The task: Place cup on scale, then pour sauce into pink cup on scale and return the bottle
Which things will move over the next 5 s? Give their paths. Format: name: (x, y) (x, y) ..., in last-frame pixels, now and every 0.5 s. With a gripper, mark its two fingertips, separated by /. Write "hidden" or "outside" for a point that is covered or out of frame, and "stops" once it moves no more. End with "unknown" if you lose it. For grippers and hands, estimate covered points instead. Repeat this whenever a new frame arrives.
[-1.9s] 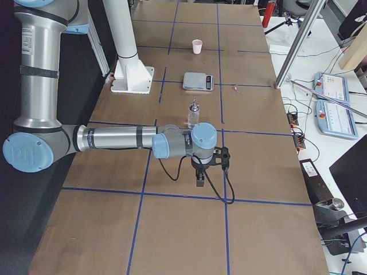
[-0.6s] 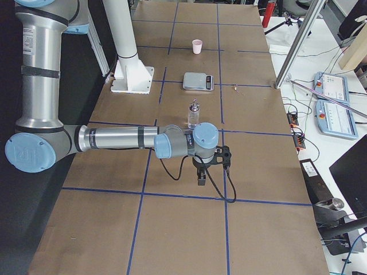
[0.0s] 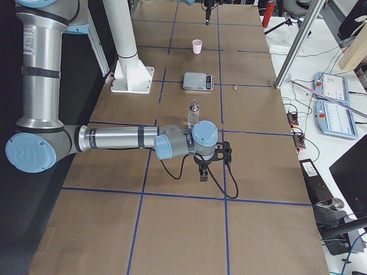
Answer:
pink cup: (197, 46) (197, 46) (197, 46) (197, 46) (197, 46) (199, 46) (201, 45) (200, 51) (198, 60) (196, 70) (196, 72)
robot's left gripper: (208, 23)/(207, 27) (205, 35)/(204, 38) (202, 38)/(201, 42) (199, 40)/(197, 44) (197, 43)/(196, 46) (197, 44)/(197, 46) (199, 43)/(199, 43) (199, 50)/(199, 50) (195, 66)/(195, 67) (195, 69)/(195, 70) (195, 70)/(195, 70)
robot's right gripper: (202, 158)/(203, 177) (201, 156)/(203, 175) (201, 155)/(203, 174) (201, 155)/(203, 174) (201, 154)/(203, 173) (201, 154)/(202, 173) (200, 154)/(201, 173) (200, 142)/(203, 161) (198, 130)/(203, 147) (194, 122)/(199, 139) (192, 113)/(196, 130)

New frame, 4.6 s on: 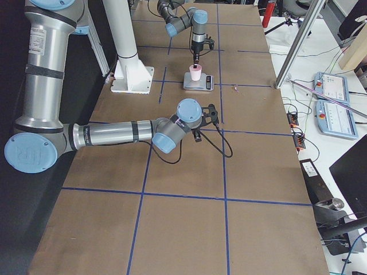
robot's left gripper: (195, 70)/(195, 70) (195, 70)/(195, 70) (195, 70)/(195, 70) (195, 67)/(195, 70) (197, 61)/(197, 65) (203, 57)/(203, 61) (216, 40)/(216, 45) (220, 33)/(219, 38) stops
robot's right gripper: (193, 119)/(198, 136) (191, 111)/(195, 128) (189, 107)/(193, 123) (188, 102)/(191, 118) (180, 100)/(184, 115) (175, 106)/(179, 120) (174, 112)/(177, 125) (178, 112)/(180, 125) (183, 111)/(184, 124) (185, 113)/(186, 125) (186, 111)/(187, 123)

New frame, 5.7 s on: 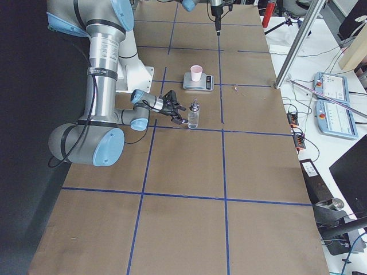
clear glass sauce bottle with metal spout: (193, 115) (193, 115) (193, 115) (193, 115) (195, 111) (196, 108) (197, 102) (200, 88) (200, 80) stops
robot's right gripper: (186, 111)/(188, 122) (188, 111)/(189, 122) (192, 109)/(194, 121) (195, 109)/(197, 120) (196, 110)/(198, 121) (198, 111)/(199, 118) (200, 98)/(202, 105) (204, 85)/(206, 89) (202, 79)/(205, 79) (197, 82)/(202, 79) (198, 84)/(204, 80)

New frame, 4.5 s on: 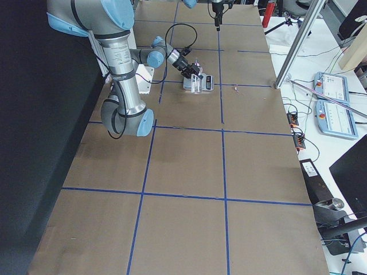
clear glass sauce bottle with metal spout: (197, 78) (198, 80) (200, 81) (202, 79) (204, 78) (206, 77) (207, 76) (206, 77) (204, 78) (201, 80) (198, 81)
robot's right gripper: (197, 82)/(202, 79) (198, 84)/(204, 80) (200, 85)/(206, 79) (202, 84)/(208, 77) (205, 82)/(211, 74) (206, 82)/(212, 74) (206, 82)/(212, 73) (206, 82)/(212, 73) (205, 84)/(211, 76) (201, 83)/(206, 78) (200, 83)/(204, 83)

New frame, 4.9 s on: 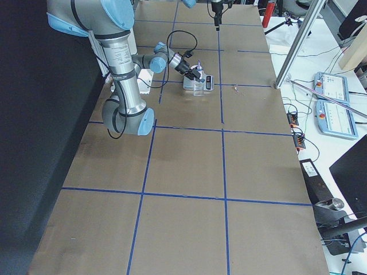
clear glass sauce bottle with metal spout: (198, 81) (197, 85) (196, 92) (198, 104) (200, 111) (200, 113) (200, 114) stops
robot's right gripper: (200, 83)/(204, 82) (200, 84)/(202, 87) (201, 91)/(201, 97) (203, 105)/(202, 113) (205, 108)/(203, 116) (204, 110)/(203, 118) (204, 111)/(203, 119) (204, 111)/(203, 119) (202, 109)/(200, 120) (198, 108)/(196, 119) (189, 109)/(188, 120)

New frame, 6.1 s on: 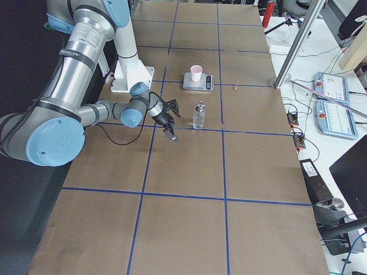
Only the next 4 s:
robot's left gripper: (228, 0)/(224, 6) outside/(221, 3) outside/(216, 4) outside outside outside outside outside outside
robot's right gripper: (177, 130)/(178, 141) (181, 145)/(184, 158) (186, 157)/(192, 174) (187, 165)/(196, 183) (191, 168)/(198, 188) (192, 165)/(199, 184) (188, 168)/(192, 188) (192, 169)/(198, 189) (193, 168)/(200, 186)

